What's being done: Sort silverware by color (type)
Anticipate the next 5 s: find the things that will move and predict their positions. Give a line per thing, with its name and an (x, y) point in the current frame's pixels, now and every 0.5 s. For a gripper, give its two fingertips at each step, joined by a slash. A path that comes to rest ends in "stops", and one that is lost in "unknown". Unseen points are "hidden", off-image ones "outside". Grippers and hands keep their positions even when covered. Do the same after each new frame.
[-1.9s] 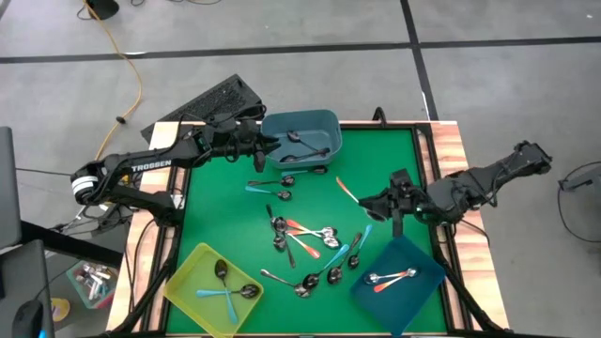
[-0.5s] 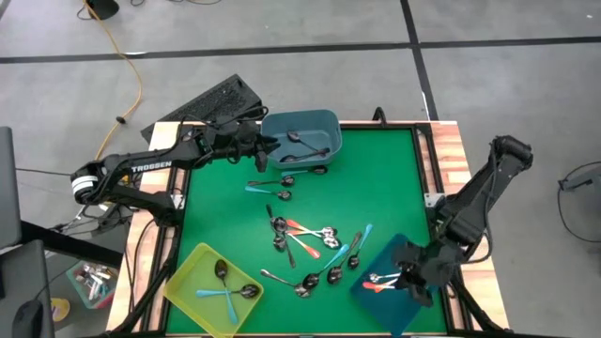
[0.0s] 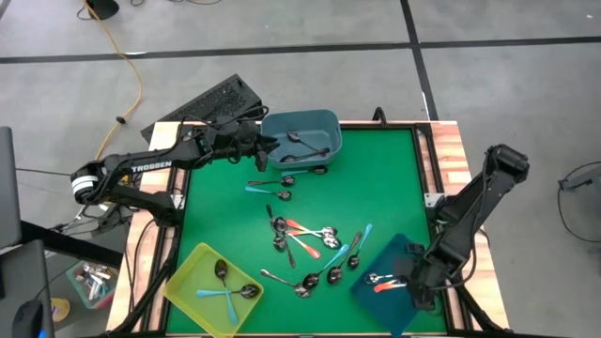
silver spoon with orange handle: (401, 285) (399, 289) (394, 294) stops
robot's left gripper: (277, 141)/(280, 144) (276, 142)/(279, 145) (277, 141)/(279, 145) (277, 141)/(279, 144) (277, 141)/(279, 144) (277, 141)/(279, 144) (277, 141)/(279, 145) (289, 159)/(288, 163) (285, 161)/(284, 166) (269, 157)/(267, 162) (238, 148)/(236, 154)
robot's right gripper: (408, 288)/(408, 288) (401, 290)/(401, 290) (395, 297)/(395, 296) (395, 297)/(395, 297) (394, 298)/(394, 297) (393, 295)/(392, 292) (393, 295)/(392, 288) (393, 295)/(392, 288) (389, 298)/(389, 291) (384, 311)/(383, 304) (365, 314)/(364, 307)

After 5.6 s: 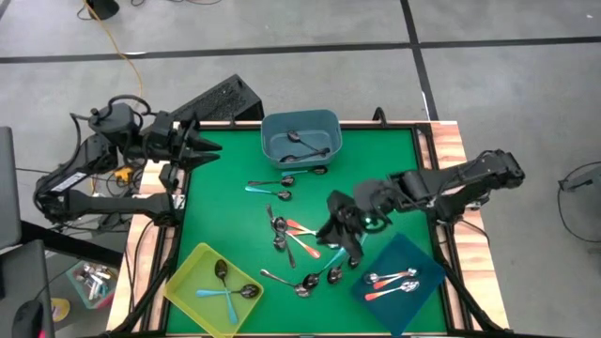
large black spoon with blue handle: (324, 269) (324, 269) (324, 269) (324, 269) (324, 269) (324, 269) (323, 269) (323, 268) (322, 268) (317, 266) (304, 261)
robot's left gripper: (220, 149)/(218, 156) (212, 156)/(210, 163) stops
robot's right gripper: (318, 248)/(317, 241) (303, 256)/(302, 248) (308, 266)/(305, 256) (318, 271)/(313, 259) (320, 272)/(315, 262) (321, 276)/(316, 265) (323, 273)/(319, 263) (323, 270)/(319, 263) (323, 268)/(319, 262) (322, 266)/(321, 264) (308, 265)/(308, 264)

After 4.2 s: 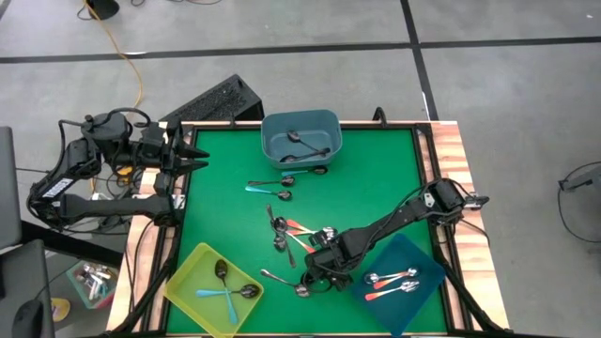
large black spoon with blue handle: (322, 268) (314, 265) (291, 257) (261, 242) (247, 233) (242, 228) (237, 223) (227, 238) (199, 269) (204, 282) (209, 283)
robot's left gripper: (209, 156)/(208, 163) (209, 156)/(208, 163) (209, 157)/(208, 163) (210, 158)/(209, 164) (210, 151)/(210, 156) (209, 141)/(209, 145) stops
robot's right gripper: (323, 268)/(319, 262) (320, 265)/(320, 264) (296, 258)/(295, 258) (257, 238)/(257, 237) (237, 224)/(237, 223) (234, 222)/(235, 221) (237, 226)/(237, 225) (224, 239)/(225, 238) (198, 270)/(199, 269) (203, 284)/(203, 283) (209, 282)/(209, 282)

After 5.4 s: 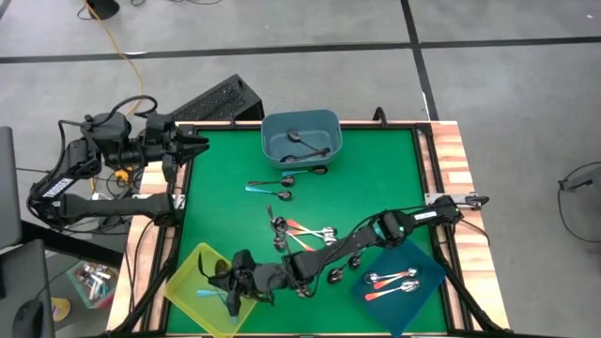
large black spoon with blue handle: (209, 281) (213, 288) (211, 286) (213, 281) (214, 284) (215, 288) (214, 293) (212, 298) stops
robot's left gripper: (209, 141)/(209, 146) (209, 142)/(209, 146) (209, 141)/(209, 146) (209, 140)/(209, 144) (209, 140)/(209, 145) (209, 141)/(209, 145) (209, 143)/(209, 147) (210, 146)/(211, 150) (220, 160)/(220, 164) (227, 159)/(227, 163) (227, 144)/(228, 147)
robot's right gripper: (209, 281)/(209, 281) (211, 290)/(211, 289) (211, 287)/(211, 287) (212, 282)/(213, 281) (215, 281)/(215, 280) (213, 283)/(214, 278) (219, 252)/(220, 247) (276, 206)/(278, 202) (292, 245)/(294, 240) (312, 266)/(314, 259) (338, 250)/(338, 238)

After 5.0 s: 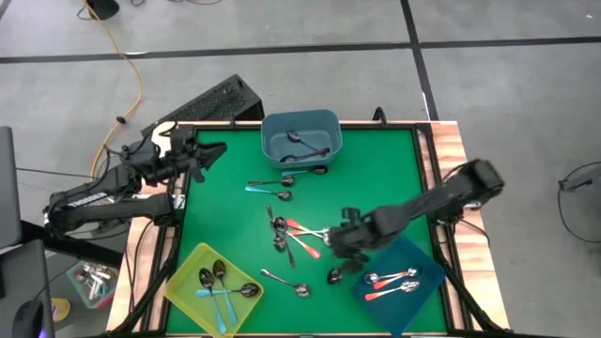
large all-dark spoon: (347, 263) (347, 263) (344, 261) (344, 259) (344, 260) (344, 261) (344, 261) (344, 261) (340, 258) (337, 254) (328, 252)
robot's right gripper: (338, 250)/(338, 238) (351, 262)/(345, 252) (345, 265)/(340, 255) (349, 247)/(346, 237) (347, 253)/(343, 245) (344, 254)/(339, 246) (345, 255)/(340, 248) (348, 254)/(342, 248) (347, 249)/(345, 246) (345, 248)/(345, 247) (336, 247)/(336, 247)

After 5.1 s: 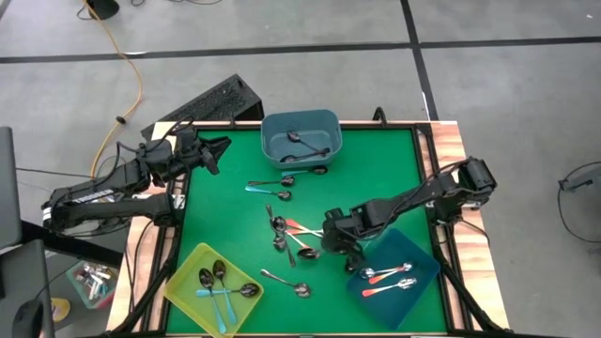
large all-dark spoon: (326, 252) (307, 223) (288, 195) (286, 136) (287, 137) (292, 129) (293, 134) (294, 135) (295, 134) (302, 151) (302, 151)
robot's right gripper: (332, 247)/(332, 247) (315, 232)/(315, 231) (297, 196)/(297, 195) (291, 144)/(292, 143) (294, 140)/(294, 140) (300, 133)/(300, 132) (301, 137)/(301, 137) (303, 140)/(303, 140) (303, 141)/(304, 139) (302, 138)/(304, 136) (297, 113)/(299, 110)

